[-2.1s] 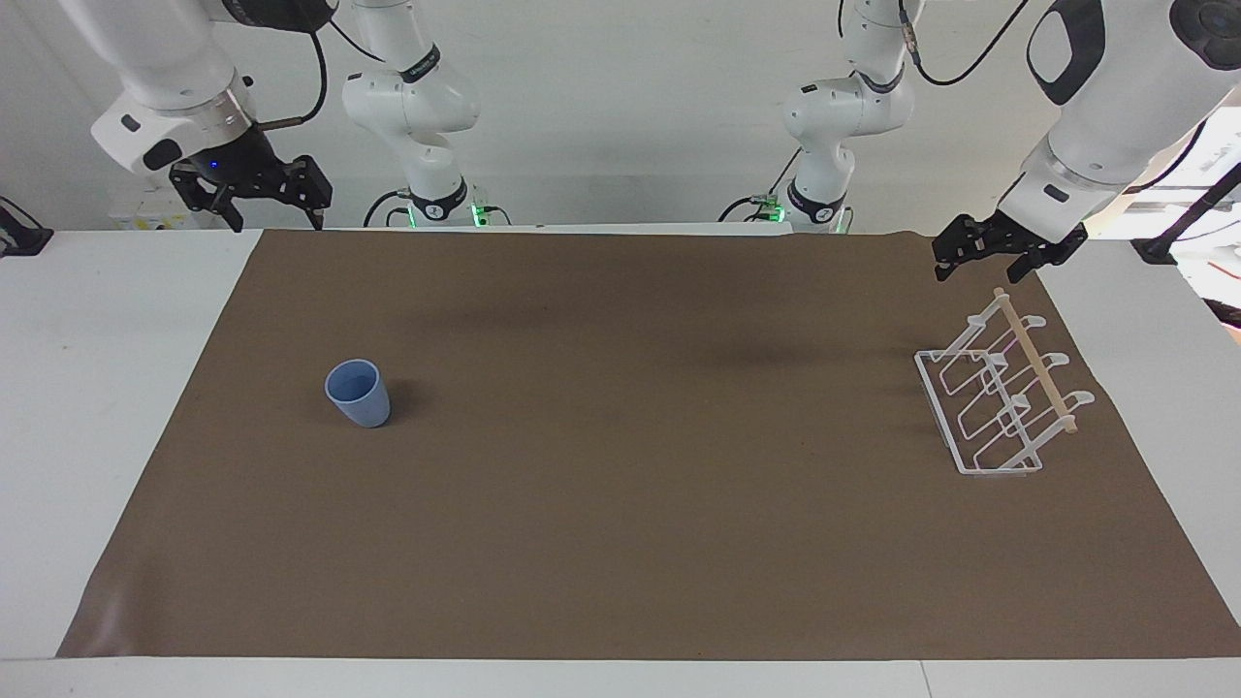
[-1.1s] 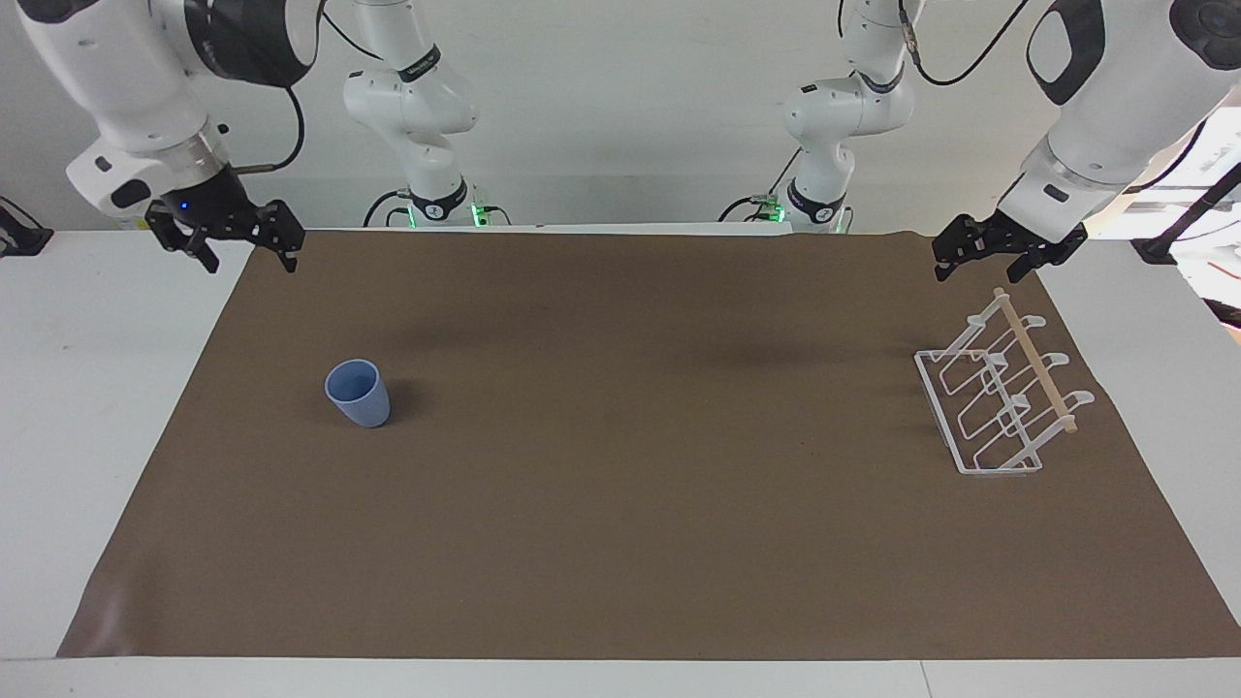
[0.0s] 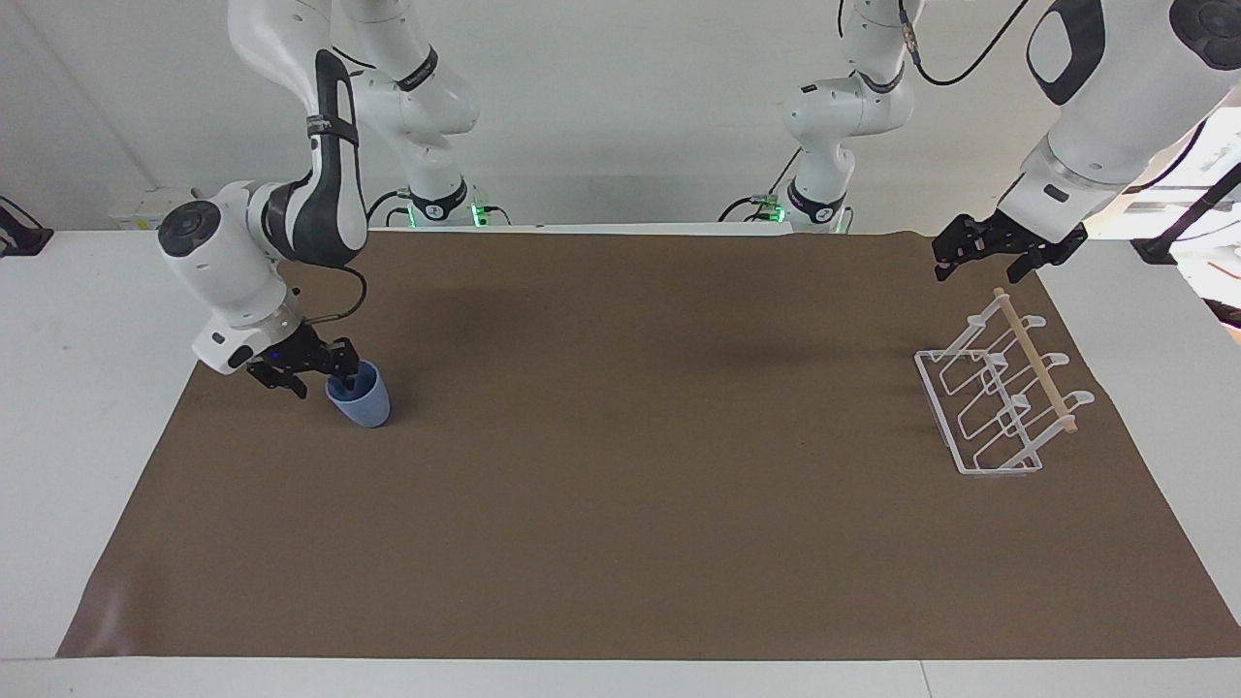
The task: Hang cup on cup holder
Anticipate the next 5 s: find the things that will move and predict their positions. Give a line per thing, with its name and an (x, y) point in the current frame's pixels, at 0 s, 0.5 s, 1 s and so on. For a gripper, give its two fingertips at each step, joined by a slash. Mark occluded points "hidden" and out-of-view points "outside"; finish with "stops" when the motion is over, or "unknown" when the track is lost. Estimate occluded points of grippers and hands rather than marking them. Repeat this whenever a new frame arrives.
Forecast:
blue cup: (357, 392) (362, 390) (419, 348) (511, 316) (606, 279) (654, 250) (654, 255) (655, 250) (665, 257) (707, 281) (883, 333)
robot's left gripper: (945, 273)/(1012, 274) (945, 273)/(1012, 274) (945, 273)/(1012, 274) (892, 281)/(937, 263) (772, 281)/(783, 238) (692, 255)/(683, 205) (685, 268)/(675, 222) (681, 283)/(671, 242) (684, 285)/(677, 252) (737, 311)/(725, 278) (914, 347)/(899, 312)
robot's right gripper: (306, 394)/(350, 387) (337, 395)/(340, 394) (390, 358)/(393, 357) (502, 329)/(503, 327) (600, 292)/(601, 290) (640, 265)/(640, 263) (639, 268)/(639, 267) (640, 264)/(641, 263) (639, 268)/(642, 258) (526, 320)/(557, 292) (358, 345)/(411, 333)

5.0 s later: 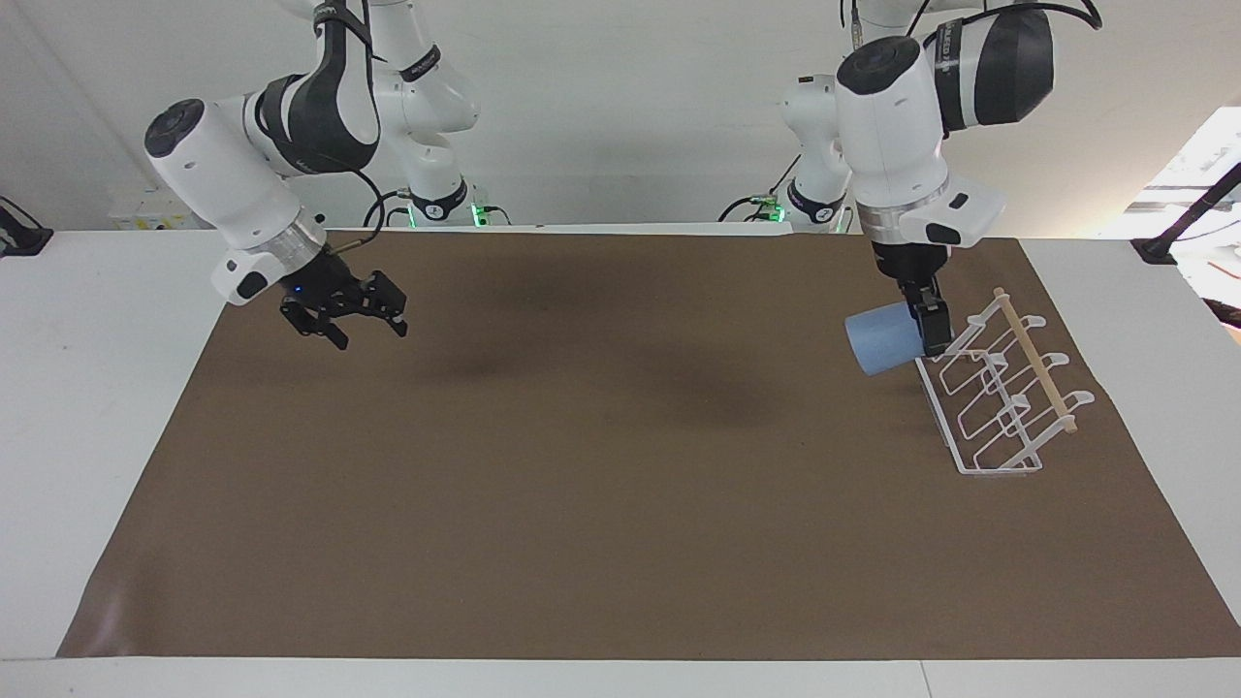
blue cup: (890, 335) (983, 377) (1022, 383) (1036, 386) (1020, 401) (1008, 416) (1005, 419) (993, 417) stops
robot's left gripper: (922, 348)/(906, 313) (1021, 390)/(1013, 349) (1056, 401)/(1056, 356) (1077, 403)/(1077, 358) (1038, 429)/(1041, 385) (1033, 446)/(1034, 392) (1062, 432)/(1060, 374) (1081, 397)/(1096, 339) (1016, 336)/(1068, 301) (943, 287)/(1008, 287) (909, 278)/(976, 284)
robot's right gripper: (353, 345)/(407, 333) (224, 253)/(296, 256) (217, 212)/(291, 217) stops

